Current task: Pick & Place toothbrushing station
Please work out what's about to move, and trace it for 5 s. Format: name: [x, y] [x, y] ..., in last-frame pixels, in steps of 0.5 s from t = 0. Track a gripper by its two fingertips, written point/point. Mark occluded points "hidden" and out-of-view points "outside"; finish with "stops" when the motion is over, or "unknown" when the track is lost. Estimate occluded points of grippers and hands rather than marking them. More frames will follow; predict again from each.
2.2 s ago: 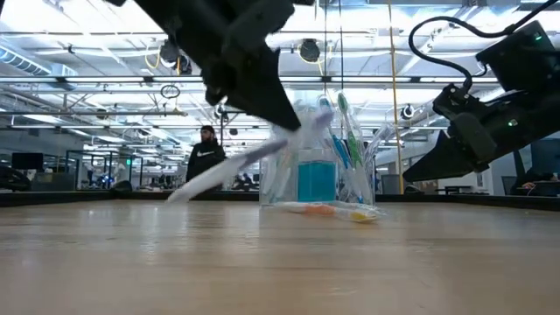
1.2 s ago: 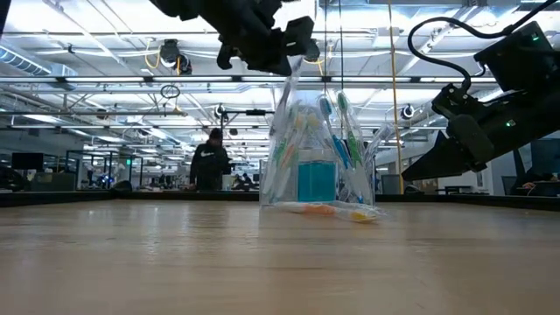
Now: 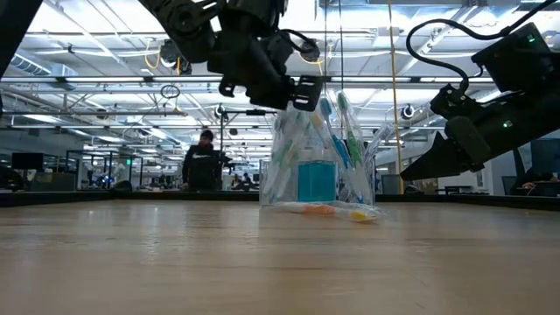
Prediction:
wrapped purple toothbrush: [281, 137] [277, 134] [273, 134] [271, 140] [272, 146] [278, 154] [283, 156] [287, 155] [289, 154] stops
robot's left gripper: [286, 105]/[286, 105] [285, 88]/[286, 88] [275, 92]/[276, 92] [267, 103]/[267, 103] [276, 104]/[276, 104] [281, 133]/[282, 133] [280, 135]/[284, 136] [281, 138]/[295, 140] [276, 95]/[291, 93] [291, 96]/[302, 97] [299, 115]/[308, 112]
robot's right gripper: [403, 174]/[405, 176] [403, 174]/[405, 176] [403, 174]/[405, 176] [403, 174]/[405, 176] [403, 174]/[405, 175] [403, 174]/[405, 175] [403, 174]/[405, 175] [403, 174]/[405, 175] [398, 165]/[402, 170] [387, 138]/[391, 146] [388, 140]/[391, 148]

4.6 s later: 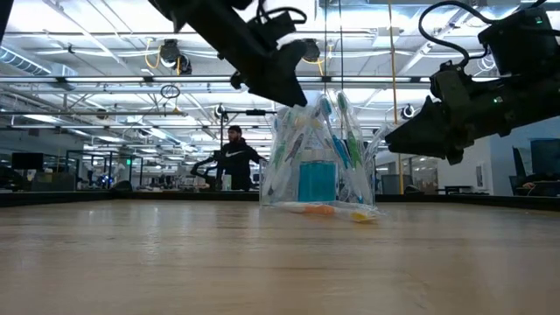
wrapped purple toothbrush: [291, 152] [291, 152] [291, 152] [298, 132] [307, 111] [298, 100] [284, 92] [281, 111] [280, 138] [280, 150] [280, 152]
robot's left gripper: [294, 102]/[304, 101] [300, 119]/[309, 116] [297, 139]/[304, 138] [300, 123]/[301, 123] [314, 100]/[315, 100] [292, 56]/[293, 55] [277, 58]/[277, 57] [284, 108]/[285, 108] [283, 136]/[285, 134] [275, 158]/[282, 154] [261, 122]/[273, 118]
robot's right gripper: [387, 139]/[391, 147] [389, 143]/[393, 151] [391, 149]/[395, 157] [392, 152]/[396, 159] [394, 155]/[398, 162] [402, 171]/[407, 179] [403, 168]/[408, 177] [399, 161]/[404, 169] stops

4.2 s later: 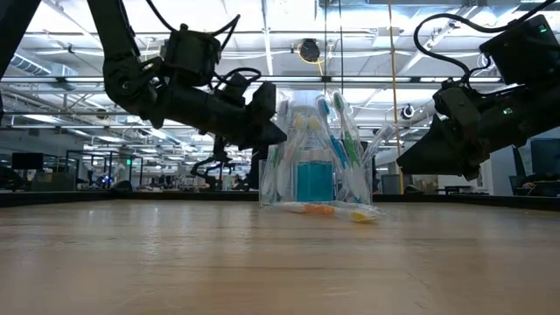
wrapped orange toothbrush: [326, 211] [326, 211] [326, 211] [326, 211] [326, 211] [326, 211] [326, 211] [329, 210] [332, 210] [315, 192] [269, 151]
robot's left gripper: [284, 137]/[286, 135] [276, 152]/[285, 148] [252, 119]/[264, 115] [265, 125]/[273, 119] [270, 118]/[271, 107] [282, 110]/[280, 98] [284, 123]/[279, 115] [233, 100]/[224, 93] [227, 111]/[218, 109] [225, 114]/[215, 113] [235, 107]/[232, 99]
robot's right gripper: [399, 161]/[404, 169] [399, 161]/[404, 169] [400, 162]/[404, 170] [400, 162]/[404, 170] [399, 106]/[394, 121] [351, 105]/[344, 114] [338, 153]/[339, 160] [321, 179]/[328, 179] [331, 211]/[338, 211] [349, 221]/[350, 220] [319, 174]/[319, 173]

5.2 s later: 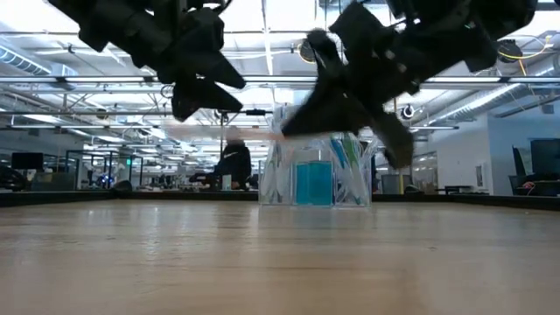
wrapped orange toothbrush: [250, 134] [249, 134] [248, 134] [247, 134] [248, 136] [255, 207] [255, 207] [256, 207] [242, 159] [225, 68] [230, 51]
robot's left gripper: [241, 104]/[243, 84] [238, 154]/[242, 133] [239, 156]/[240, 140] [238, 151]/[238, 148] [241, 152]/[242, 148] [246, 152]/[247, 149] [243, 158]/[243, 157] [233, 214]/[231, 218] [235, 179]/[235, 179] [208, 59]/[209, 59] [223, 56]/[224, 57]
robot's right gripper: [291, 136]/[291, 136] [282, 121]/[282, 121] [282, 122]/[282, 122] [282, 122]/[282, 122] [283, 126]/[281, 118] [271, 70]/[272, 60] [311, 5]/[315, 1] [300, 20]/[306, 23] [295, 34]/[304, 45] [287, 38]/[298, 53] [268, 27]/[276, 44]

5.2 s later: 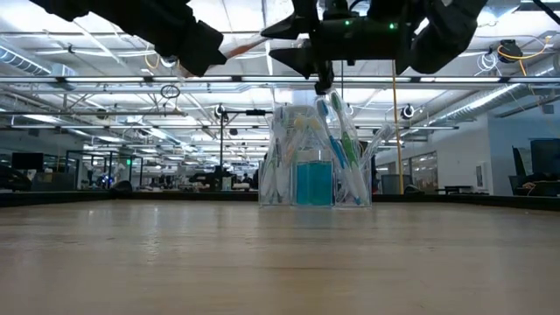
wrapped orange toothbrush: [234, 53] [242, 54] [246, 51] [251, 56] [292, 54] [344, 45] [361, 87] [367, 120] [365, 129] [363, 137] [362, 142]
robot's left gripper: [224, 57]/[224, 57] [235, 59]/[235, 60] [238, 59]/[239, 59] [233, 50]/[244, 56] [229, 44]/[243, 50] [230, 44]/[244, 50] [244, 52]/[257, 53] [244, 62]/[258, 64] [244, 73]/[257, 76] [251, 77]/[263, 77] [254, 77]/[265, 75]
robot's right gripper: [268, 36]/[274, 53] [267, 34]/[272, 51] [267, 35]/[267, 36] [264, 41]/[264, 42] [298, 29]/[298, 29] [358, 3]/[358, 4] [361, 56]/[360, 57] [363, 99]/[362, 99] [364, 113]/[361, 113] [365, 106]/[362, 105] [370, 94]/[370, 99]

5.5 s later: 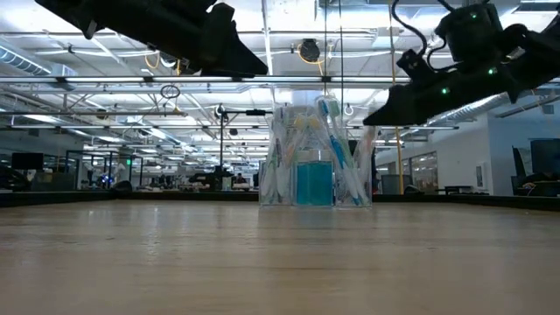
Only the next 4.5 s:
robot's left gripper: [255, 72]/[267, 68] [255, 73]/[266, 70] [255, 73]/[266, 71] [256, 71]/[267, 67] [255, 76]/[265, 73] [256, 70]/[267, 67] [261, 70]/[271, 66] [264, 59]/[275, 52] stops
robot's right gripper: [364, 119]/[370, 119] [364, 117]/[369, 120] [367, 129]/[373, 132] [362, 116]/[365, 121] [383, 99]/[391, 101] [370, 131]/[376, 134] [365, 119]/[371, 122] [362, 116]/[369, 121] [364, 119]/[364, 120] [358, 93]/[358, 93]

